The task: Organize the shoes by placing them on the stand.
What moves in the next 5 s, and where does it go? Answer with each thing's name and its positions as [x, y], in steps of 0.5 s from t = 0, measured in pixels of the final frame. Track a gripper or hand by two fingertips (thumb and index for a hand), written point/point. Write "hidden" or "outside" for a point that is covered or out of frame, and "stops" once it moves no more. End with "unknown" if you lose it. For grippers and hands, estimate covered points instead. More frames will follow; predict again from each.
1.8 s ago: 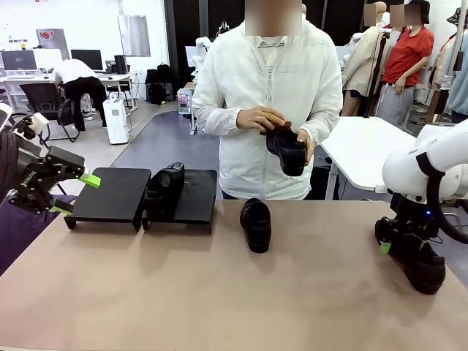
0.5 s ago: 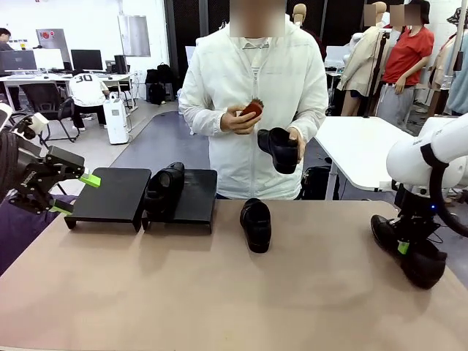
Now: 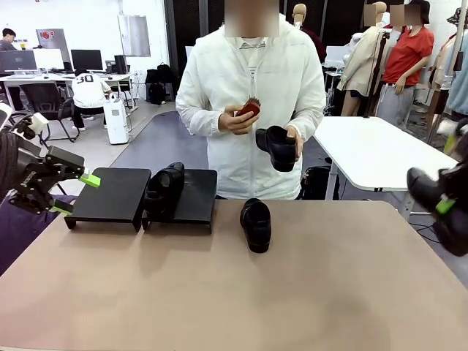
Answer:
black leather shoe with buckle: [443, 210] [453, 205] [444, 196] [455, 187] hidden hidden [326, 249] [267, 267] [253, 280] [240, 292] [229, 297]
black leather shoe: [278, 148] [279, 146] [288, 181] [291, 214] [291, 227] stops
reddish-brown shoe brush: [249, 109] [251, 108] [253, 111] [255, 113] [257, 114] [258, 114] [255, 116] [252, 121] hidden hidden hidden
hand on the left: [243, 108]/[253, 113] [244, 107]/[254, 113] [247, 108]/[257, 115] [249, 110]/[258, 118] [252, 112]/[261, 119] [253, 112]/[262, 119] [249, 113]/[259, 120] [247, 117]/[257, 124] outside outside outside
hand on the right: [289, 136]/[296, 159] [290, 135]/[298, 157] [298, 171]/[308, 192] [301, 205]/[311, 225] [302, 201]/[306, 215] [302, 190]/[302, 198] [299, 199]/[304, 205] outside outside outside outside
robot's right gripper: [440, 214]/[438, 214] [456, 209]/[455, 208] [452, 203]/[451, 203] [433, 203]/[431, 203] outside [466, 216]/[464, 216] [305, 264]/[303, 264] [263, 268]/[262, 268] [253, 285]/[252, 285] [227, 291]/[226, 291] [218, 290]/[213, 289]

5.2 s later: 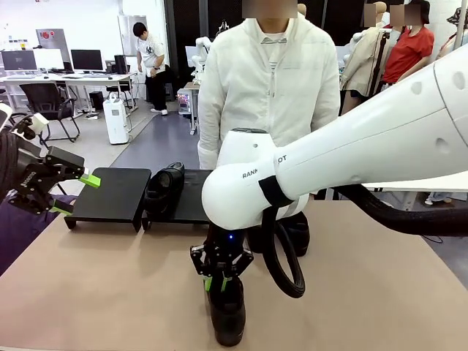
hand on the left: outside outside [232, 197]/[228, 205] [225, 197]/[222, 204] [226, 193]/[223, 202] [230, 183]/[227, 197] [232, 179]/[232, 195] [232, 178]/[234, 192] [234, 182]/[234, 194] [239, 191]/[235, 197] [235, 188]/[232, 196]
hand on the right: outside outside outside [311, 197]/[317, 203] [311, 192]/[314, 200] [309, 184]/[304, 197] [307, 182]/[300, 195] [305, 182]/[298, 195] [305, 181]/[300, 193] [307, 179]/[305, 191] [306, 183]/[303, 194]
robot's left gripper: [97, 185]/[73, 209] [97, 185]/[73, 209] [97, 185]/[73, 209] [97, 185]/[73, 209] [97, 185]/[73, 209] [97, 185]/[73, 209] [97, 185]/[73, 209] [204, 233]/[168, 254] [238, 290]/[195, 306] [239, 284]/[197, 299] [224, 289]/[186, 296]
robot's right gripper: [220, 289]/[207, 288] [232, 274]/[200, 270] [348, 266]/[314, 254] [438, 257]/[418, 219] [425, 251]/[406, 213] [429, 254]/[410, 215] stops

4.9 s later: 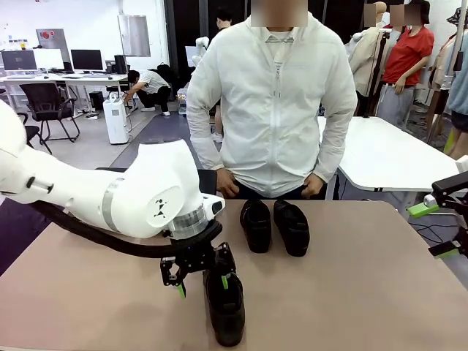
black leather shoe with buckle: [224, 298] [224, 298] [224, 298] [223, 299] [222, 301] [222, 255] [210, 218] [214, 223] [187, 182] [199, 169] [202, 174]
hand on the left: [238, 188]/[235, 196] [226, 189]/[222, 194] outside outside [223, 197]/[220, 203] [225, 197]/[222, 204] outside outside [227, 197]/[222, 204] stops
hand on the right: [305, 183]/[303, 195] [310, 185]/[306, 192] [305, 197]/[310, 203] [308, 198]/[313, 204] [311, 199]/[316, 205] [308, 199]/[313, 205] stops
robot's left gripper: [225, 285]/[187, 292] [225, 300]/[186, 306] [220, 299]/[196, 303] [207, 296]/[203, 296] [206, 295]/[205, 295] [205, 249]/[204, 249] [191, 221]/[189, 221] [195, 225]/[193, 225] [168, 181]/[167, 181] [190, 173]/[188, 173] [191, 178]/[190, 178]

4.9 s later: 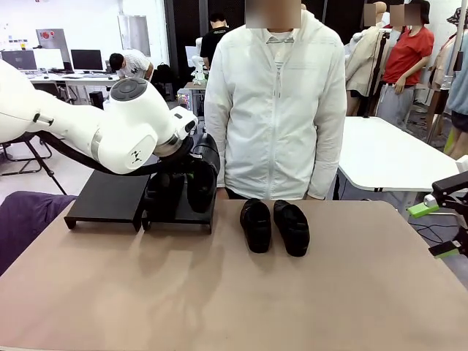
black leather shoe with buckle: [203, 173] [199, 177] [195, 188] [192, 197] stops
robot's left gripper: [191, 177]/[190, 177] [187, 182]/[186, 182] [184, 179]/[183, 180] [190, 176]/[176, 177] [202, 173]/[175, 175] [230, 191]/[201, 194] [113, 194]/[92, 211] [65, 192]/[50, 219] [72, 194]/[55, 219] stops
robot's right gripper: [430, 253]/[411, 215] [430, 253]/[411, 215] [430, 253]/[411, 215] [430, 253]/[411, 215] [430, 253]/[411, 215] [430, 253]/[411, 215] [430, 253]/[411, 215] [430, 253]/[411, 215] [430, 253]/[411, 215] [430, 253]/[411, 215] [417, 250]/[395, 214]

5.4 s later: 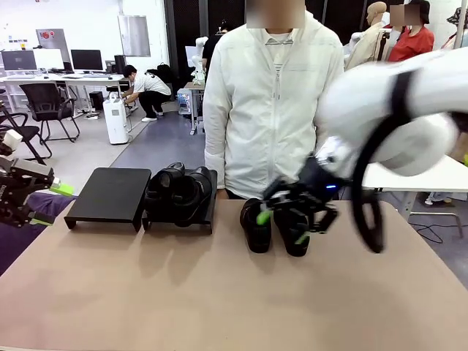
black leather shoe: [256, 225] [256, 225] [256, 225] [256, 225] [256, 225] [256, 225] [256, 225] [254, 223] [258, 238] [265, 265] [267, 272]
robot's right gripper: [301, 241]/[267, 221] [285, 240]/[252, 226] [282, 233]/[250, 223] [276, 219]/[247, 211] [279, 223]/[251, 215] [281, 229]/[255, 222] [272, 230]/[260, 226] [266, 228]/[264, 227] [262, 214]/[261, 214] [291, 279]/[289, 278] [291, 282]/[289, 282]

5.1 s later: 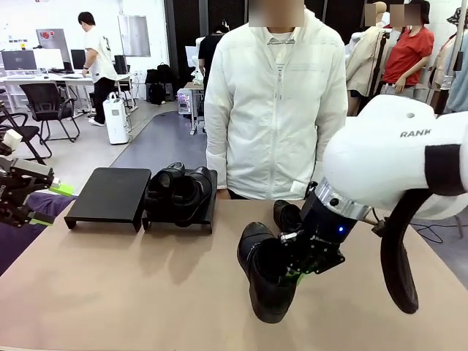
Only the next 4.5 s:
black leather shoe: [267, 273] [219, 288] [199, 283] [193, 290] [190, 294] stops
robot's left gripper: [70, 194]/[54, 220] [70, 194]/[54, 219] [70, 194]/[54, 220] [70, 194]/[54, 220] [70, 194]/[54, 220] [70, 194]/[54, 220] [70, 194]/[54, 220] [70, 194]/[54, 220] [70, 194]/[54, 220] [86, 195]/[63, 218]
robot's right gripper: [290, 285]/[288, 284] [234, 319]/[232, 318] [209, 300]/[207, 300] [207, 308]/[199, 305] [225, 297]/[196, 287] [375, 262]/[359, 233] [408, 248]/[404, 207] [413, 250]/[408, 207] stops

